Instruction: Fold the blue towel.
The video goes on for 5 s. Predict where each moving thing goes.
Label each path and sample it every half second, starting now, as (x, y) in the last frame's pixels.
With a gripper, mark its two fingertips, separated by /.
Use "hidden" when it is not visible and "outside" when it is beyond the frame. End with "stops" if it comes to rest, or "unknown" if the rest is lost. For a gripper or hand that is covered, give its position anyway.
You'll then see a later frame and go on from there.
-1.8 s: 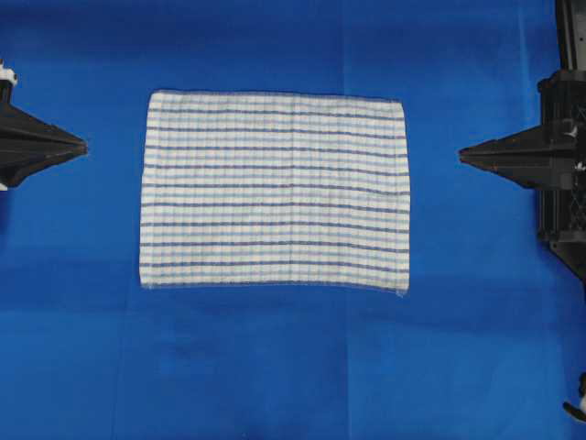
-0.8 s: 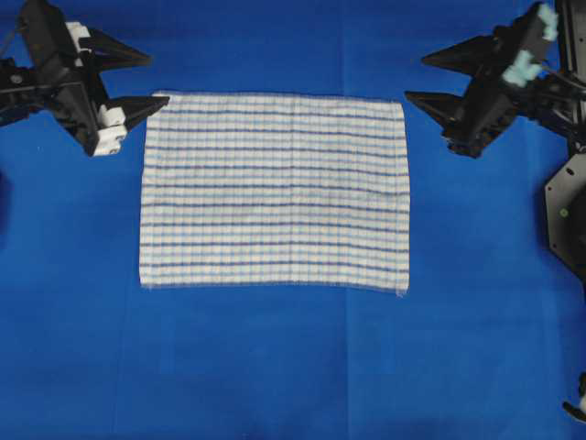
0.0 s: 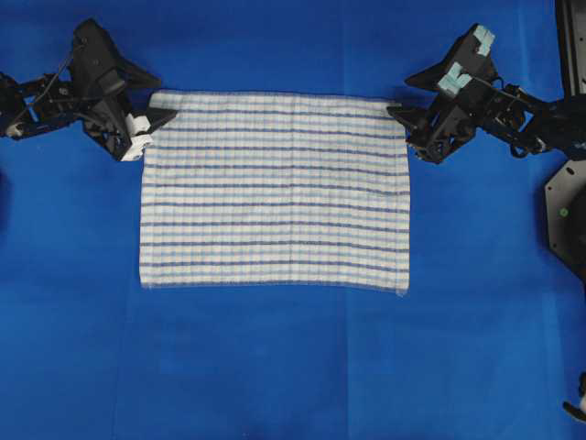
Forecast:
blue-striped white towel: (275, 191) (275, 189) (276, 188) (276, 193) (276, 222) (273, 235) (273, 236) (273, 238) (273, 238) (272, 236) (272, 233)
robot's left gripper: (160, 83)/(176, 114) (168, 100)/(171, 105) (168, 92)/(170, 98) (173, 122)/(175, 127) (159, 191)/(159, 197) (148, 241)/(147, 247) (153, 243)/(151, 252) (157, 219)/(152, 262) (163, 155)/(170, 194) (172, 163)/(178, 200) (177, 182)/(178, 186)
robot's right gripper: (387, 111)/(411, 83) (394, 108)/(397, 105) (393, 99)/(396, 96) (394, 117)/(397, 114) (412, 179)/(414, 175) (407, 242)/(408, 237) (400, 246)/(402, 240) (395, 268)/(405, 220) (387, 203)/(406, 159) (377, 206)/(398, 166) (384, 195)/(385, 192)

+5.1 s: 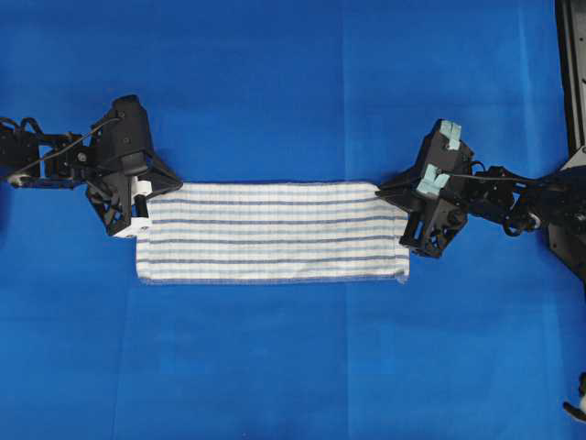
blue-striped white towel: (272, 233) (275, 229) (277, 223) (291, 200) (297, 174) (325, 160) (356, 160) (339, 172) (326, 176) (308, 175) (293, 172)
robot's left gripper: (177, 182)/(178, 186) (176, 178)/(176, 182) (175, 180)/(176, 185) (197, 220)/(197, 224) (260, 246)/(260, 251) (331, 264)/(332, 268) (373, 266)/(374, 271) (353, 265)/(354, 269) (309, 258)/(310, 263) (300, 252)/(303, 270) (256, 232)/(262, 281)
robot's right gripper: (384, 195)/(385, 192) (390, 192)/(391, 189) (395, 191)/(396, 188) (380, 140)/(382, 137) (347, 69)/(349, 66) (330, 32)/(332, 29) (355, 27)/(357, 24) (334, 37)/(335, 34) (296, 41)/(298, 38) (290, 50)/(301, 31) (286, 58)/(311, 12)

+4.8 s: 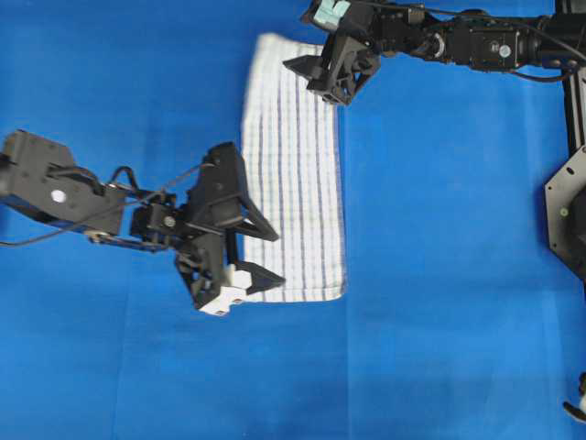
blue-striped white towel: (293, 171) (292, 173) (292, 174) (292, 174) (292, 174) (292, 174) (291, 171) (291, 170) (292, 169) (292, 173) (293, 201)
robot's left gripper: (277, 235)/(285, 286) (249, 194)/(256, 242) (242, 94)/(255, 141) (241, 71)/(256, 118) (238, 39)/(259, 80) (240, 29)/(263, 65) (252, 45)/(262, 62) (259, 56)/(262, 61) (263, 44)/(266, 50) (266, 69)/(268, 75) (267, 160)/(268, 166)
robot's right gripper: (283, 61)/(308, 14) (309, 54)/(335, 7) (349, 66)/(377, 22) (351, 66)/(381, 23) (331, 56)/(363, 19) (320, 61)/(353, 28) (323, 63)/(345, 40) (328, 59)/(332, 55) (328, 43)/(332, 39) (331, 66)/(335, 62) (337, 138)/(340, 133)

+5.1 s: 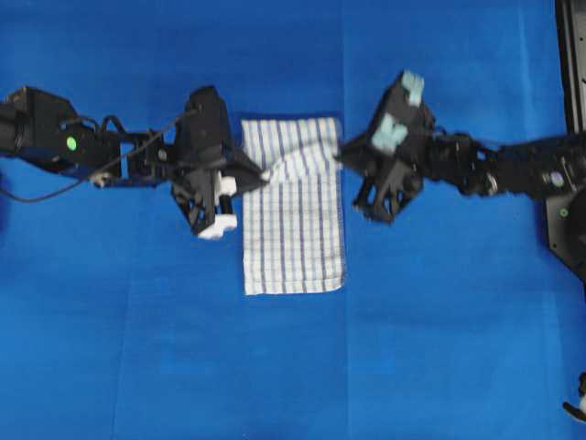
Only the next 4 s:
blue-striped white towel: (293, 206) (292, 220) (292, 227) stops
robot's left gripper: (267, 176)/(268, 182) (265, 257)/(265, 264) (264, 263)/(264, 270) (264, 247)/(263, 285) (260, 238)/(258, 292) (226, 207)/(220, 266) (153, 183)/(143, 244) (96, 169)/(86, 229) (76, 161)/(69, 219)
robot's right gripper: (337, 155)/(340, 150) (336, 226)/(339, 220) (337, 237)/(340, 232) (330, 264)/(348, 218) (332, 263)/(347, 214) (376, 246)/(384, 189) (448, 224)/(450, 167) (463, 218)/(466, 164) (465, 213)/(470, 162)

